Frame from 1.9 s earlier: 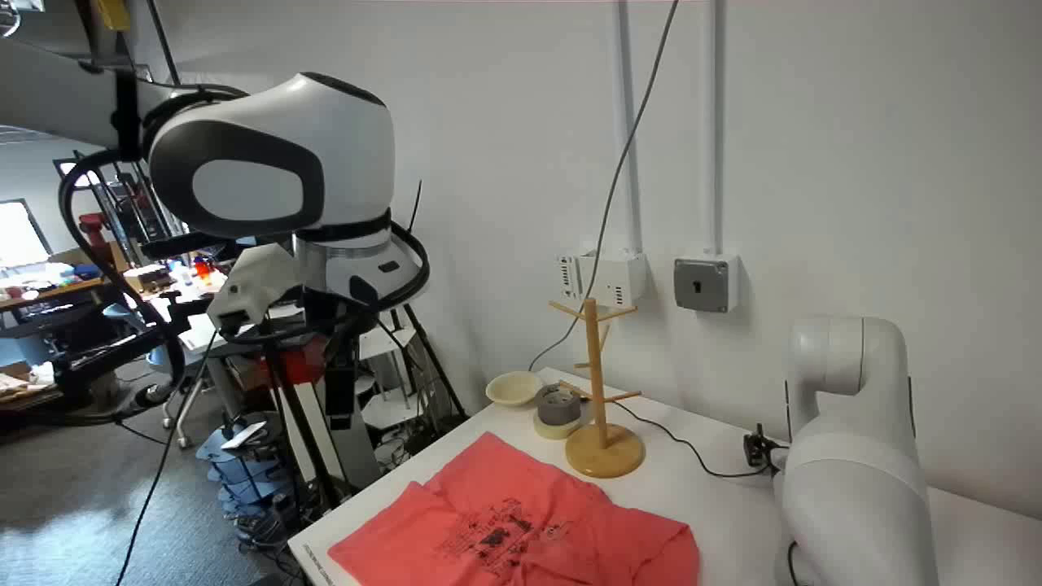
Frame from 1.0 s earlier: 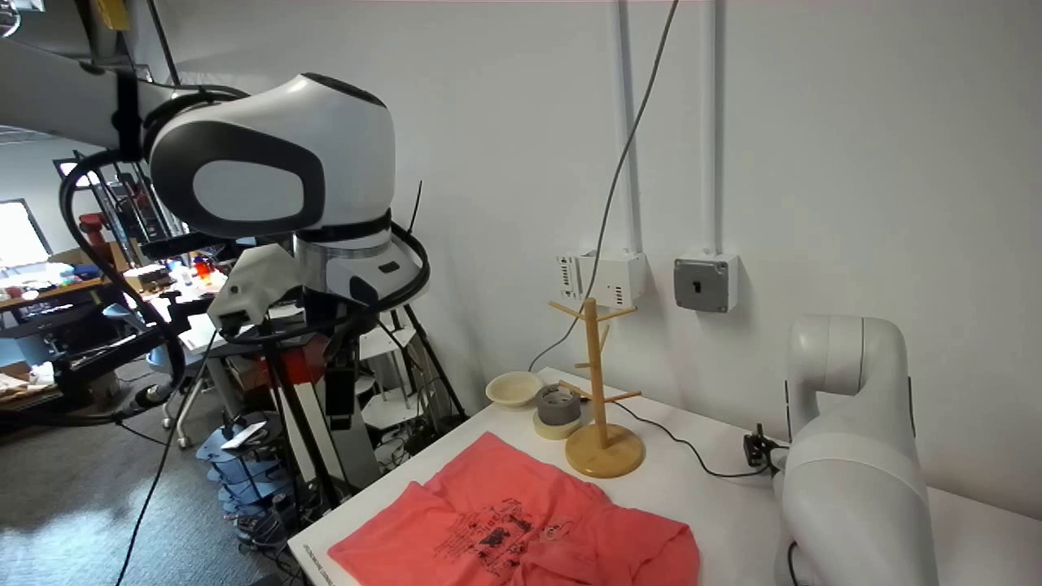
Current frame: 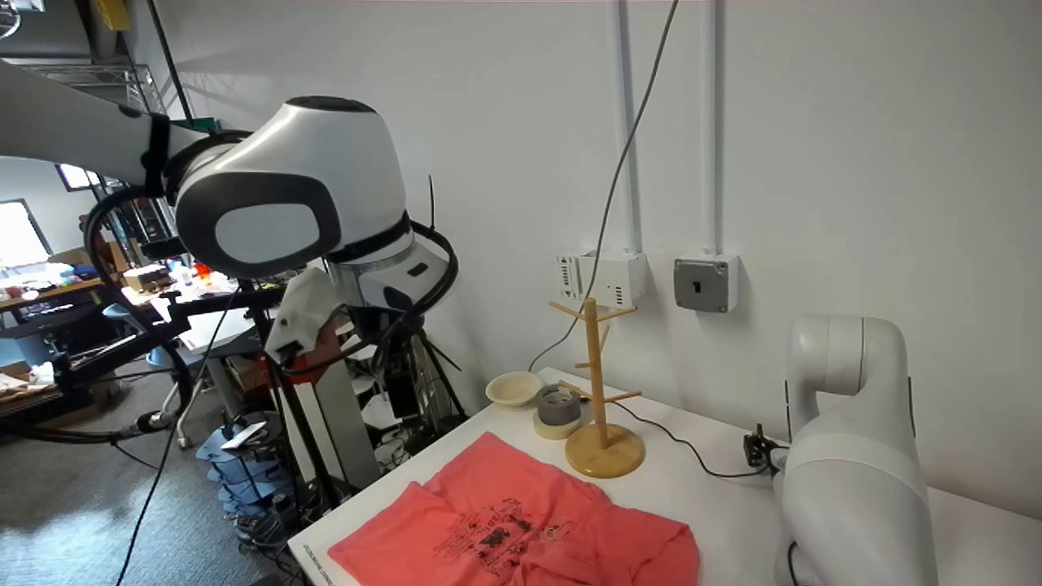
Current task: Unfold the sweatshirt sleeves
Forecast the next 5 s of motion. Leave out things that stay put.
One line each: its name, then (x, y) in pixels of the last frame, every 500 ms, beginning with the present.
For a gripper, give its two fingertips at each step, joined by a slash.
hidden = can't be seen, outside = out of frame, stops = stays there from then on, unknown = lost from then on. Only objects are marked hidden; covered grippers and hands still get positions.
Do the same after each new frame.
gripper: (415, 424)/(411, 377) (416, 428)/(411, 381) (446, 482)/(441, 432) (457, 501)/(452, 452) (466, 511)/(456, 464) (491, 523)/(476, 478) (494, 525)/(479, 480) (528, 550)/(512, 504) (534, 576)/(522, 527) (536, 582)/(527, 534) (540, 579)/(532, 536)

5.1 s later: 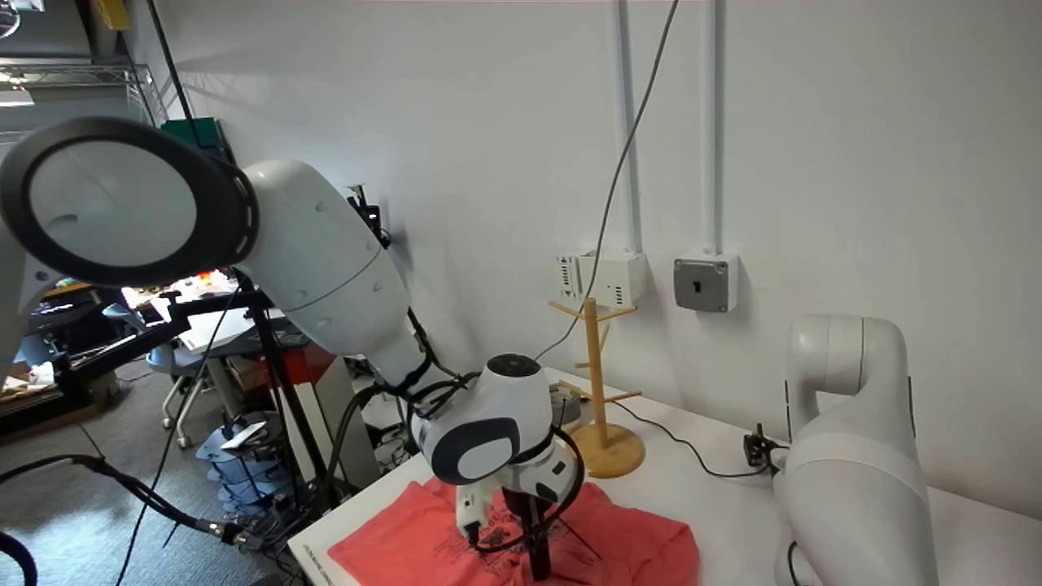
gripper: (541, 576)/(532, 535) (545, 559)/(539, 531) (547, 543)/(547, 542) (533, 517)/(533, 516) (487, 453)/(486, 452) (472, 422)/(472, 421) (474, 454)/(474, 453) (438, 504)/(438, 503) (334, 537)/(334, 536) (291, 524)/(291, 523) (308, 498)/(308, 497)

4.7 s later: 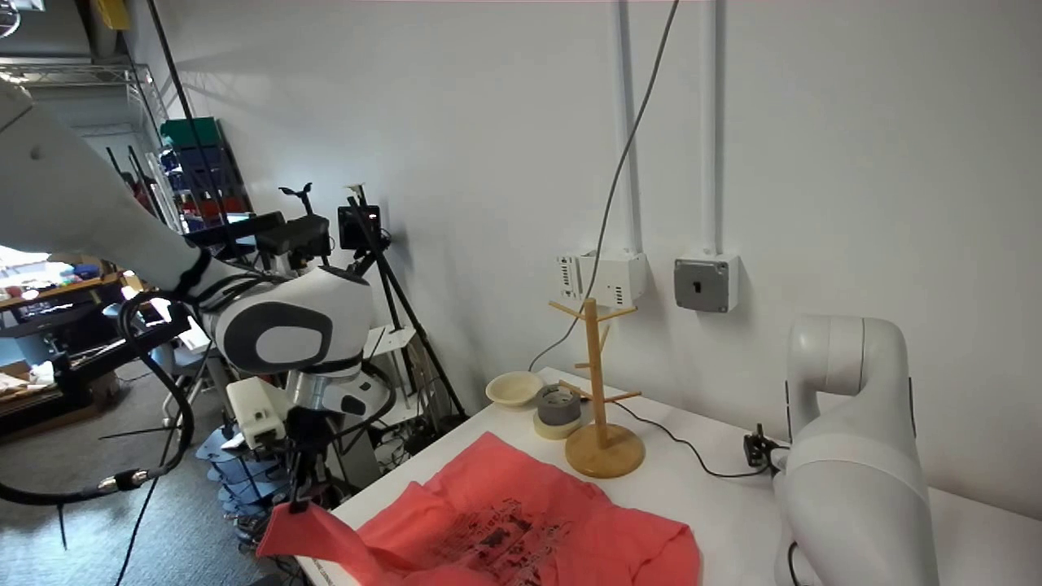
gripper: (300, 509)/(299, 508) (310, 495)/(310, 494) (298, 501)/(297, 500) (289, 507)/(289, 506) (313, 492)/(313, 492) (325, 497)/(314, 480) (340, 493)/(315, 466) (391, 498)/(360, 474) (463, 497)/(428, 472) stops

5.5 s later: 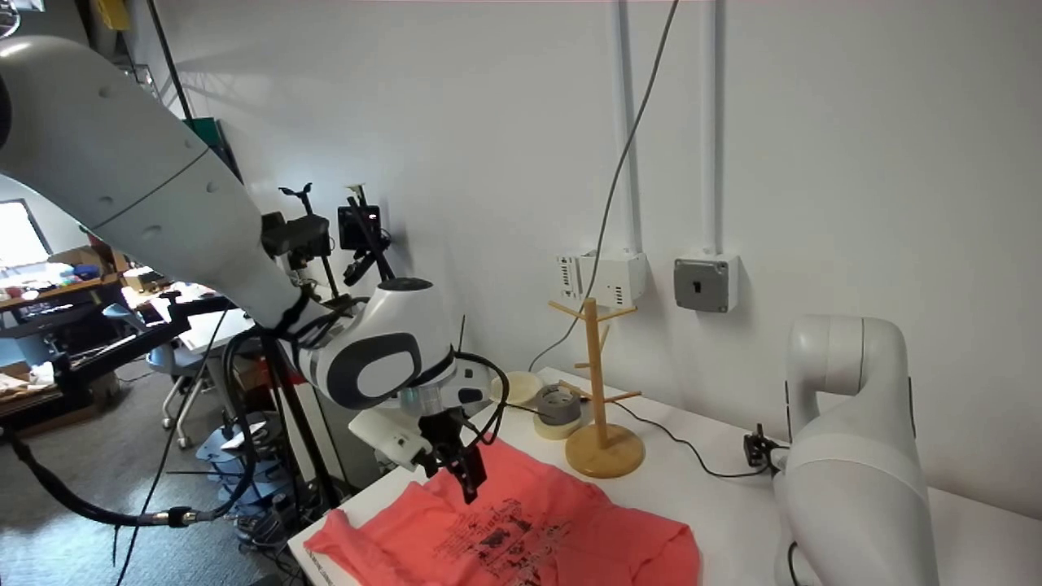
gripper: (471, 497)/(435, 475) (505, 488)/(474, 461) (524, 510)/(502, 473) (524, 515)/(506, 475) (535, 530)/(520, 487) (556, 564)/(545, 515) (570, 579)/(564, 526) outside/(575, 545) outside/(578, 554) outside/(581, 562) outside/(584, 575)

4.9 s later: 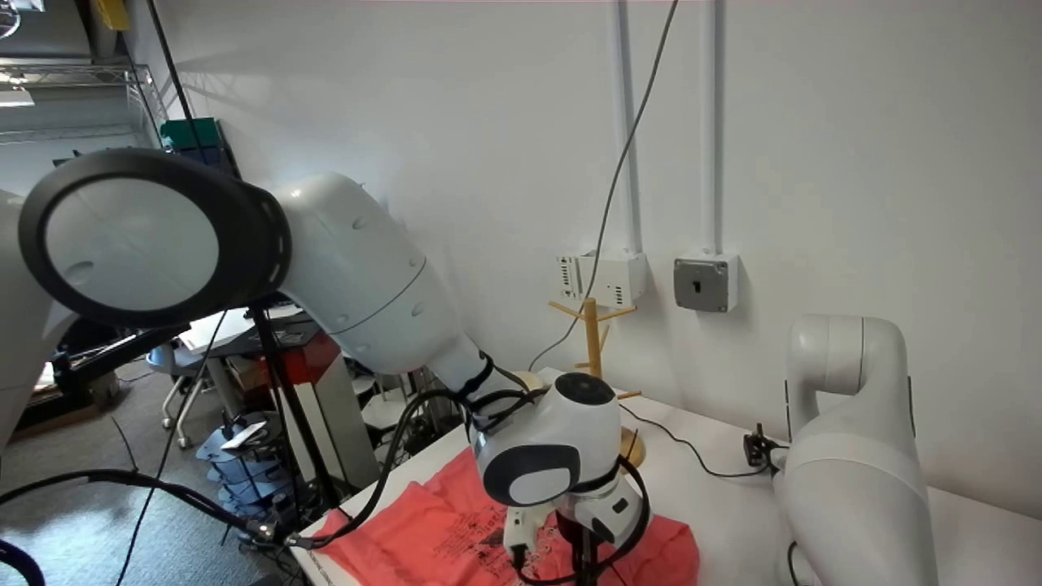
gripper: outside/(583, 574) (586, 580)/(586, 577) (562, 533)/(561, 531) (528, 485)/(527, 484) (505, 469)/(503, 468) (498, 450)/(496, 450) (512, 448)/(494, 444) (514, 469)/(486, 460) (511, 473)/(491, 462) (506, 470)/(493, 463) (502, 471)/(498, 468)

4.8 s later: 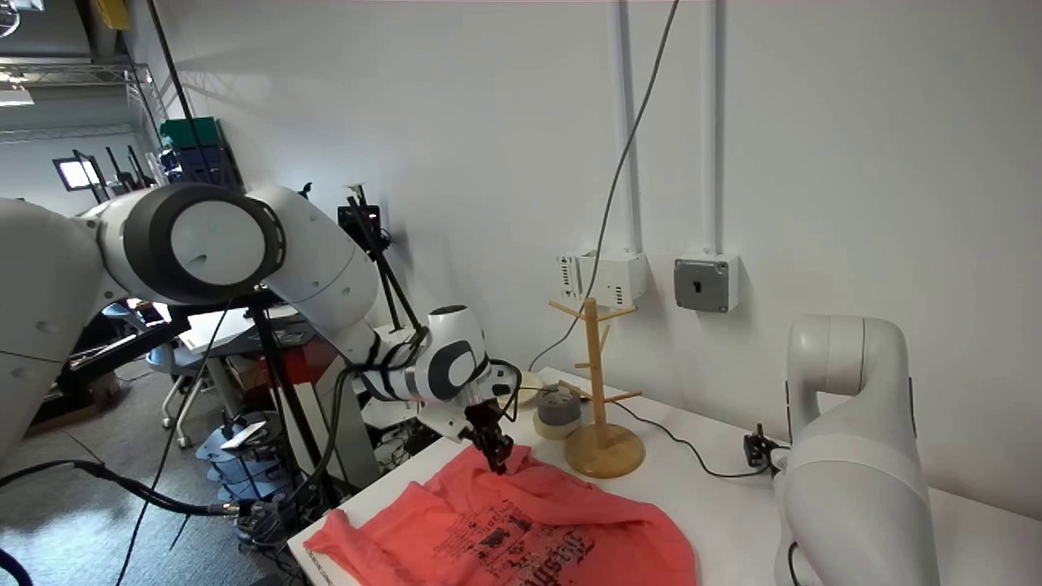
gripper: (503, 471)/(496, 467) (501, 470)/(500, 470) (506, 474)/(497, 468) (517, 472)/(493, 458) (521, 474)/(497, 460) (522, 465)/(498, 451) (515, 461)/(491, 448) (525, 469)/(500, 458) (523, 477)/(496, 464) (514, 476)/(489, 461) (504, 475)/(480, 459)

